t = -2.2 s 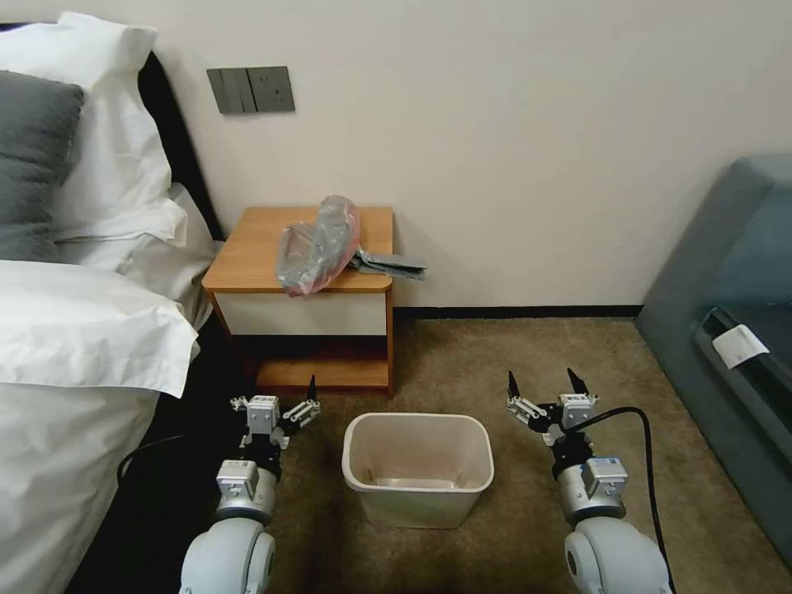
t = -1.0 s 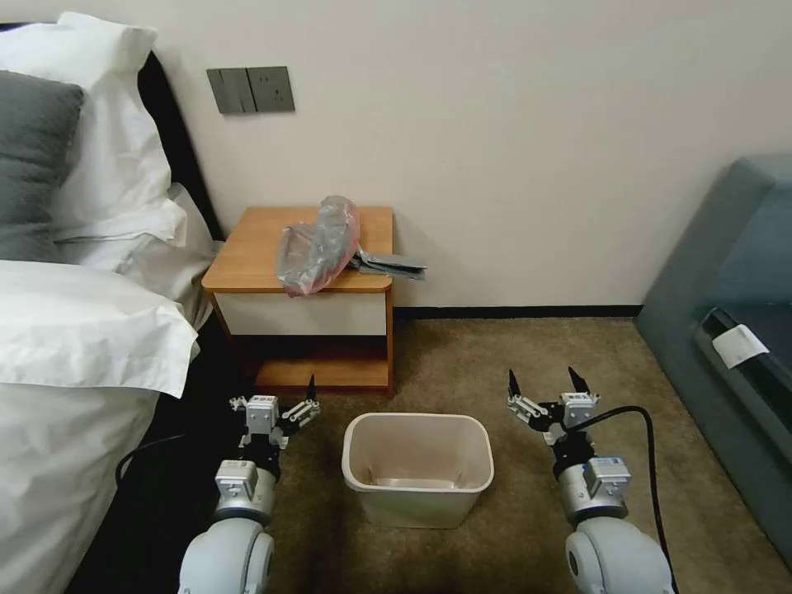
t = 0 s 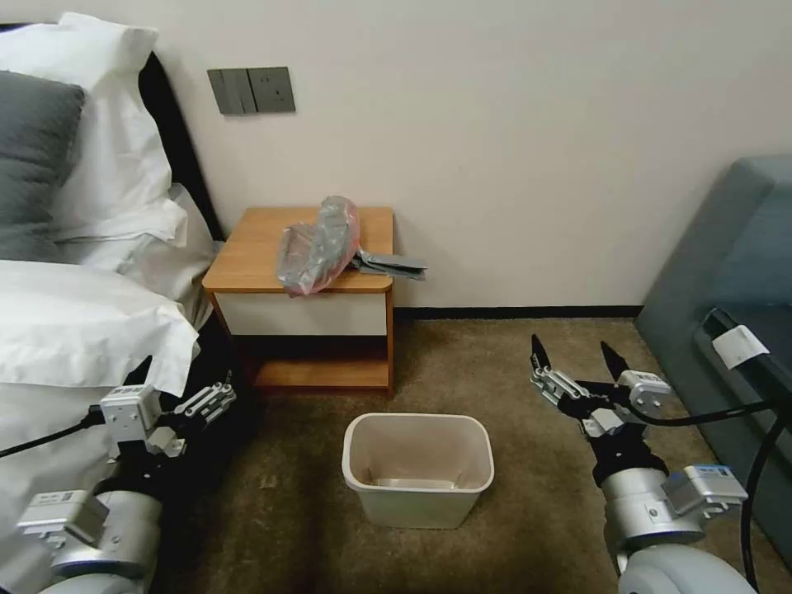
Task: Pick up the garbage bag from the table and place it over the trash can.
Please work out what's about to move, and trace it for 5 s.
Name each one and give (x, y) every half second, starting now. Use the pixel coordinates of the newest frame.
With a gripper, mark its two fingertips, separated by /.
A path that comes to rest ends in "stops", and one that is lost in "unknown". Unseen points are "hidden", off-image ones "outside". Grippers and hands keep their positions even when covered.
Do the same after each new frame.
gray garbage bag with red drawstring: (334, 250) (334, 250) (334, 250) (334, 250) (334, 250) (334, 250) (334, 250) (334, 250) (339, 286) (345, 332) (350, 377)
robot's left gripper: (151, 357)/(228, 351) (195, 350)/(269, 352) (182, 352)/(257, 352) (175, 357)/(251, 356) (164, 365)/(241, 363) (158, 374)/(235, 370) (156, 382)/(234, 379) (157, 378)/(235, 375) (160, 373)/(238, 371) (176, 365)/(253, 366) (187, 357)/(263, 361)
robot's right gripper: (603, 346)/(536, 338) (571, 351)/(517, 339) (535, 336)/(499, 316) (472, 316)/(467, 279) (444, 303)/(444, 263) (426, 293)/(427, 255) (411, 284)/(411, 249) (406, 269)/(406, 254) (408, 265)/(408, 265) (406, 297)/(406, 297) (415, 343)/(415, 343)

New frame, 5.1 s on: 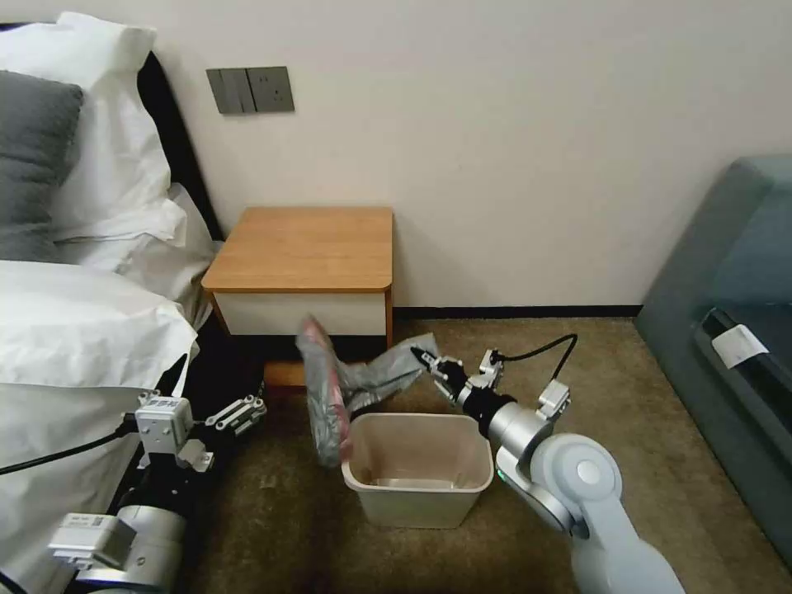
gray garbage bag with red drawstring: (351, 386) (357, 407) (361, 424) (357, 429) (353, 433) (357, 436) (362, 438) stops
robot's left gripper: (187, 356)/(263, 359) (190, 347)/(267, 352) (218, 358)/(289, 363) (243, 374)/(307, 379) (247, 379)/(311, 383) (252, 381)/(315, 386) (256, 383)/(319, 388) (280, 390)/(340, 398) (302, 417)/(357, 425) (308, 402)/(364, 412) (319, 420)/(371, 428)
robot's right gripper: (413, 351)/(413, 351) (420, 380)/(420, 380) (442, 407)/(442, 407) (448, 430)/(448, 430) (445, 438)/(440, 432) (463, 442)/(443, 421) (479, 429)/(449, 397) (488, 418)/(457, 386) (497, 419)/(466, 386) stops

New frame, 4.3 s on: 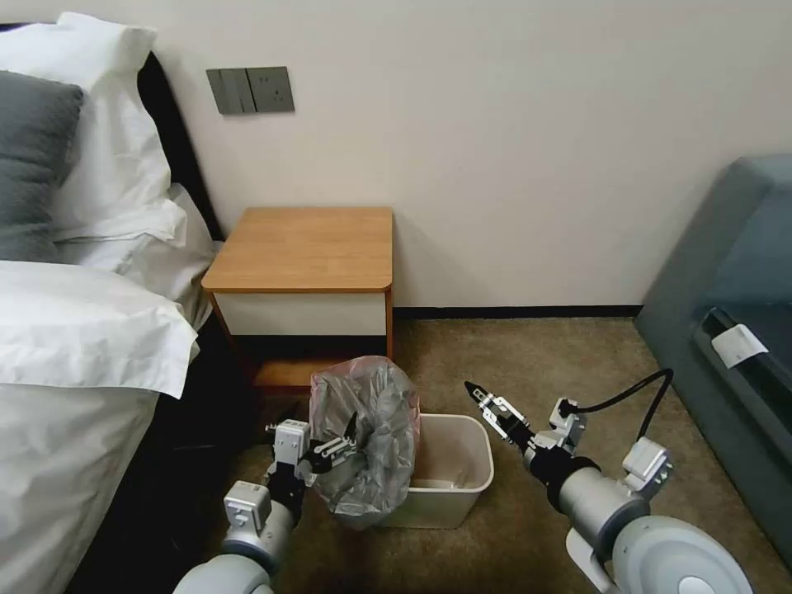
gray garbage bag with red drawstring: (365, 441) (365, 441) (364, 442) (367, 442) (375, 443) (378, 443) (378, 442) (376, 442) (368, 429) (354, 402) (354, 387)
beige plastic trash can: (417, 469) (417, 469) (417, 469) (417, 469) (417, 469) (417, 469) (416, 469) (415, 469) (408, 452) (397, 427) (400, 416)
robot's left gripper: (299, 404)/(355, 413) (321, 410)/(374, 421) (316, 423)/(368, 430) (317, 428)/(369, 435) (327, 431)/(378, 438) (328, 434)/(376, 439) (335, 437)/(369, 440) (350, 441)/(356, 442) (338, 417)/(343, 417) (324, 392)/(328, 392) (322, 374)/(327, 375)
robot's right gripper: (499, 420)/(468, 386) (500, 421)/(468, 387) (503, 423)/(471, 388) (504, 424)/(473, 390) (507, 423)/(476, 388) (509, 426)/(478, 391) (509, 429)/(478, 394) (511, 429)/(480, 394) (508, 399)/(474, 369) (448, 393)/(412, 383) (415, 407)/(380, 408)

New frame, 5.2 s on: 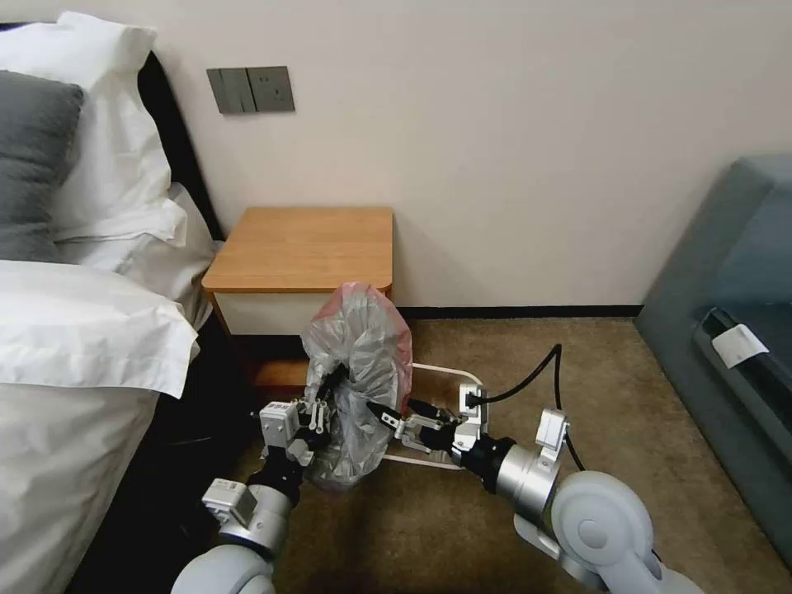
gray garbage bag with red drawstring: (356, 384) (361, 386) (359, 390) (360, 389) (358, 371) (354, 372) (352, 375) (349, 373) (351, 363) stops
beige plastic trash can: (403, 413) (412, 420) (410, 423) (400, 412) (368, 391) (358, 375) (357, 375) (353, 371) (354, 364) stops
robot's left gripper: (325, 371)/(330, 371) (329, 373)/(334, 373) (331, 377)/(335, 378) (319, 378)/(323, 378) (293, 369)/(297, 368) (279, 365)/(283, 364) (270, 361)/(275, 360) (269, 358)/(273, 357) (271, 336)/(275, 335) stops
robot's right gripper: (406, 402)/(372, 405) (395, 381)/(367, 384) (383, 384)/(374, 385) (393, 381)/(392, 381) (414, 367)/(414, 367) (426, 362)/(426, 362) (428, 381)/(427, 381) (445, 374)/(427, 374) (503, 319)/(473, 318) (472, 341)/(445, 348) (449, 341)/(421, 354)

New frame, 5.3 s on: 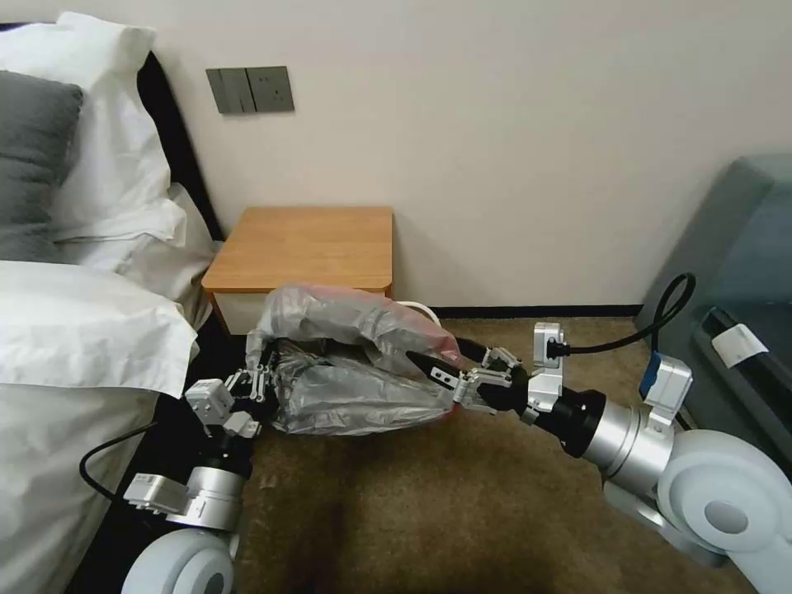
gray garbage bag with red drawstring: (354, 360) (356, 361) (351, 358) (356, 360) (362, 362) (367, 362) (373, 365) (378, 365) (382, 364) (380, 366) (375, 372)
beige plastic trash can: (358, 361) (360, 364) (354, 359) (359, 363) (366, 366) (373, 368) (376, 369) (379, 368) (382, 368) (384, 368) (376, 374)
robot's left gripper: (272, 334)/(276, 333) (272, 334)/(277, 334) (266, 332)/(270, 332) (270, 331)/(274, 330) (278, 329)/(283, 329) (282, 326)/(286, 326) (286, 331)/(290, 331) (289, 335)/(293, 335) (288, 332)/(292, 332) (292, 335)/(296, 334) (289, 339)/(293, 338)
robot's right gripper: (442, 342)/(412, 358) (448, 343)/(417, 356) (462, 331)/(431, 342) (444, 332)/(412, 349) (444, 330)/(414, 346) (425, 340)/(404, 349) (420, 329)/(417, 330) (444, 301)/(444, 302) (459, 300)/(458, 300) (449, 320)/(449, 320) (460, 324)/(446, 326)

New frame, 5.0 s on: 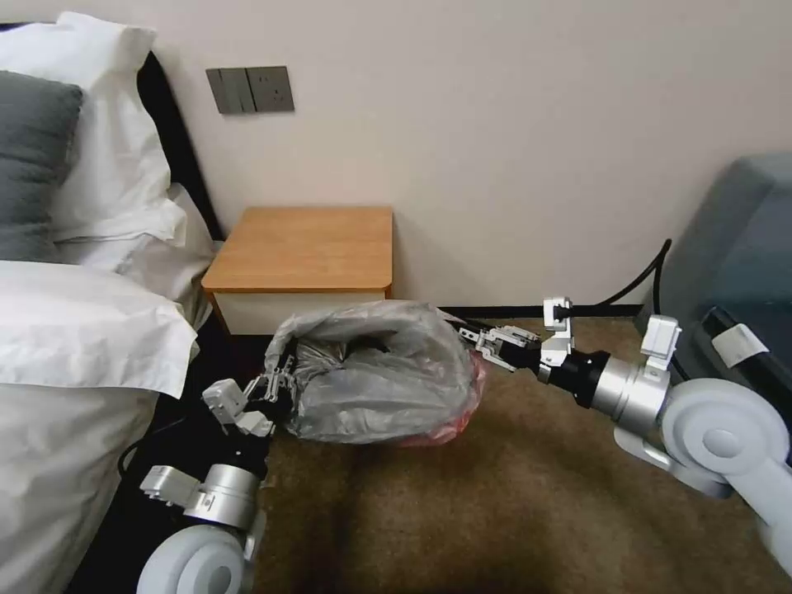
gray garbage bag with red drawstring: (375, 372) (373, 374) (370, 374) (366, 371) (361, 367) (355, 368) (355, 366) (359, 365) (362, 366) stops
beige plastic trash can: (376, 374) (374, 375) (370, 374) (366, 371) (361, 367) (355, 368) (355, 366) (359, 365) (362, 366) stops
robot's right gripper: (460, 324)/(446, 326) (474, 334)/(447, 332) (482, 337)/(454, 331) (486, 345)/(455, 340) (487, 347)/(454, 345) (479, 377)/(454, 375) (445, 416)/(422, 431) (426, 412)/(403, 428) (417, 410)/(403, 418) (417, 415)/(417, 416) (424, 413)/(424, 413)

